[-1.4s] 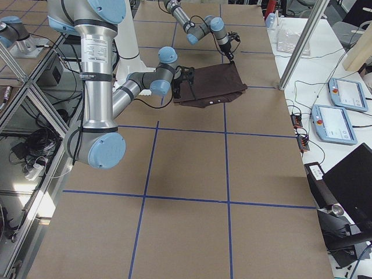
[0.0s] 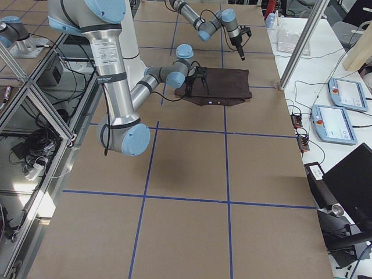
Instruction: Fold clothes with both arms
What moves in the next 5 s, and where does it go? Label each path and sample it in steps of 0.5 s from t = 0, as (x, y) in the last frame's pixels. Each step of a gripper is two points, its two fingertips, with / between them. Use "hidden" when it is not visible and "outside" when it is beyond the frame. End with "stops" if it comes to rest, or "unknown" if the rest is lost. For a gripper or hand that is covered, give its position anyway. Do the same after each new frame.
robot's left gripper: (241, 55)/(244, 61) (230, 45)/(231, 50) (227, 44)/(229, 48) stops
robot's right gripper: (192, 85)/(190, 97) (197, 85)/(196, 96) (188, 84)/(188, 93) (181, 87)/(181, 95) (179, 91)/(179, 98) (179, 93)/(179, 101) (181, 95)/(181, 103) (180, 101)/(180, 109) (192, 95)/(192, 104) (208, 93)/(209, 101) (212, 96)/(213, 104)

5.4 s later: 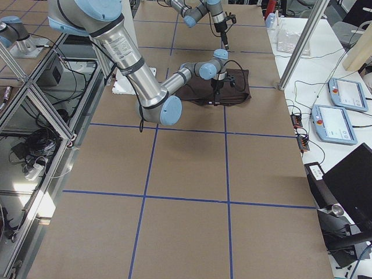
robot's left gripper: (226, 45)/(227, 50) (226, 45)/(227, 50) (217, 48)/(219, 52) (191, 58)/(195, 62) (179, 65)/(183, 69) (179, 65)/(184, 70) (179, 66)/(184, 71) (180, 66)/(184, 71) (181, 69)/(183, 70) (183, 68)/(183, 69) (185, 66)/(185, 66)
robot's right gripper: (214, 98)/(215, 106) (218, 102)/(219, 111) (219, 92)/(220, 101) (204, 80)/(204, 91) (199, 75)/(199, 86) (199, 75)/(198, 86) (199, 75)/(198, 86) (199, 75)/(199, 86) (199, 75)/(199, 86) (199, 75)/(198, 86) (193, 73)/(188, 83)

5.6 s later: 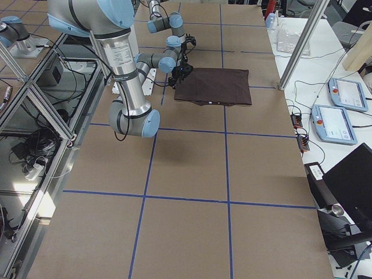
dark brown shirt: (214, 87) (214, 87) (214, 87) (214, 87) (214, 87) (214, 86) (215, 86) (213, 85) (205, 83) (203, 82) (206, 82)
robot's left gripper: (185, 66)/(185, 67) (186, 66)/(186, 67) (186, 66)/(186, 66) (186, 66)/(186, 66) (187, 66)/(187, 66) (187, 65)/(187, 65) (187, 65)/(187, 65) (179, 62)/(179, 62) (163, 54)/(163, 54) (173, 51)/(173, 52) (198, 52)/(198, 52)
robot's right gripper: (182, 80)/(174, 89) (184, 87)/(176, 95) (186, 92)/(178, 99) (187, 94)/(180, 101) (187, 95)/(181, 101) (186, 95)/(184, 97) (187, 94)/(186, 94) (183, 88)/(183, 88) (175, 83)/(174, 83) (186, 79)/(186, 79) (205, 79)/(205, 79)

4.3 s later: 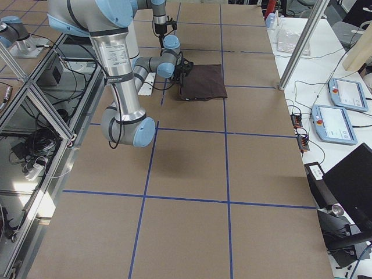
dark brown shirt: (201, 82) (205, 82) (208, 82) (210, 83) stops
robot's left gripper: (164, 53)/(164, 53) (190, 51)/(190, 51) (205, 55)/(205, 55) (225, 60)/(225, 60) (238, 52)/(240, 57) (235, 45)/(238, 50) (233, 39)/(235, 44) stops
robot's right gripper: (178, 80)/(178, 80) (199, 79)/(198, 79) (211, 82)/(210, 82) (224, 86)/(223, 87) (242, 86)/(237, 94) (238, 78)/(233, 88) (224, 73)/(221, 81) (218, 75)/(217, 82) (218, 79)/(218, 86) (217, 83)/(218, 89) (218, 86)/(220, 92)

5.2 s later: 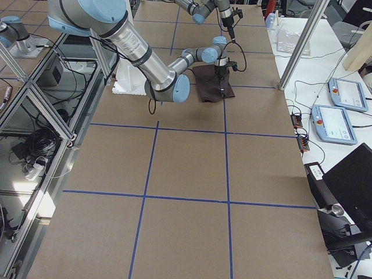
robot's left gripper: (232, 38)/(234, 43) (232, 39)/(234, 43) (233, 33)/(234, 38) (236, 0)/(234, 7) outside outside outside outside stops
robot's right gripper: (220, 87)/(222, 93) (229, 92)/(231, 98) (245, 96)/(249, 103) (256, 112)/(260, 125) (245, 145)/(248, 164) (221, 164)/(223, 185) (213, 171)/(213, 192) (206, 176)/(205, 196) (199, 183)/(197, 204) (203, 170)/(201, 191) (203, 166)/(200, 187)

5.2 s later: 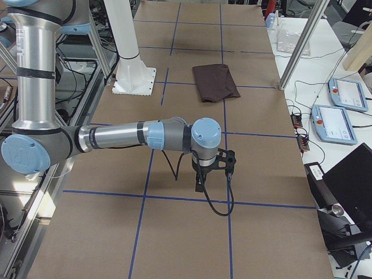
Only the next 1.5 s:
robot's right gripper: (203, 167)/(200, 188) (203, 172)/(200, 192) (204, 175)/(202, 196) (205, 174)/(203, 195)

